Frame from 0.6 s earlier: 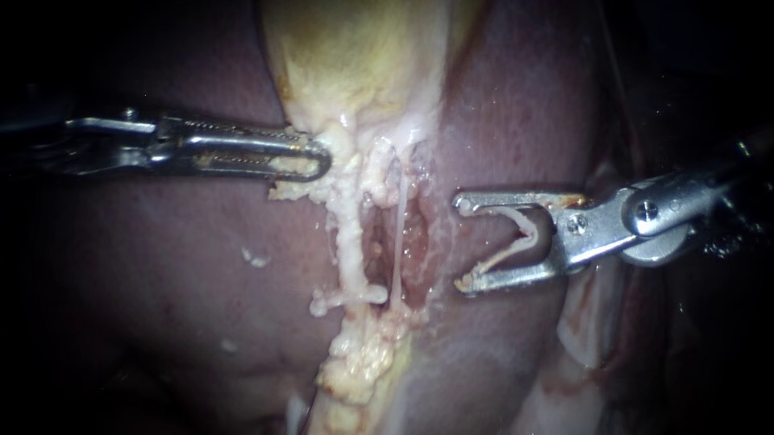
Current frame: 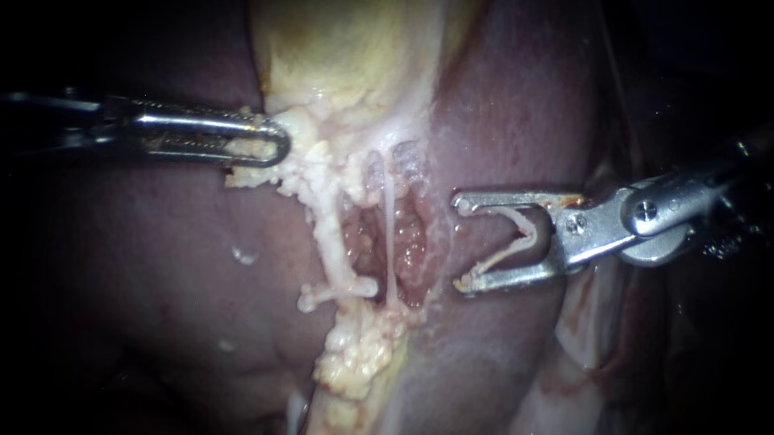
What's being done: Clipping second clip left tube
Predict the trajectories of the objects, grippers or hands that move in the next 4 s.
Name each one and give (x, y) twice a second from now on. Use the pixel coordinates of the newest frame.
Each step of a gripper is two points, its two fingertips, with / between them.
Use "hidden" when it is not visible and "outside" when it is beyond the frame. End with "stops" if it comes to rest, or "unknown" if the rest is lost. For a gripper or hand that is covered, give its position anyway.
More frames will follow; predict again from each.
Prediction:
white surgical clip: (499, 238) (448, 261) (403, 280) (382, 283) (360, 286) (342, 290) (325, 293) (318, 316) (311, 328)
white surgical clip: (337, 292) (335, 292) (333, 292) (330, 293) (328, 295) (324, 296) (320, 296) (315, 311) (312, 320)
thick white tissue tube: (331, 243) (329, 242) (326, 242) (323, 243) (319, 244) (317, 244) (315, 244) (312, 254) (310, 261)
right gripper: (453, 201)/(456, 285) (406, 225)/(406, 306) (363, 245)/(361, 323) (341, 251)/(341, 327) (319, 257)/(321, 330) (298, 262)/(302, 333) (277, 266)/(282, 336) (269, 291)/(277, 362) (263, 314)/(269, 357)

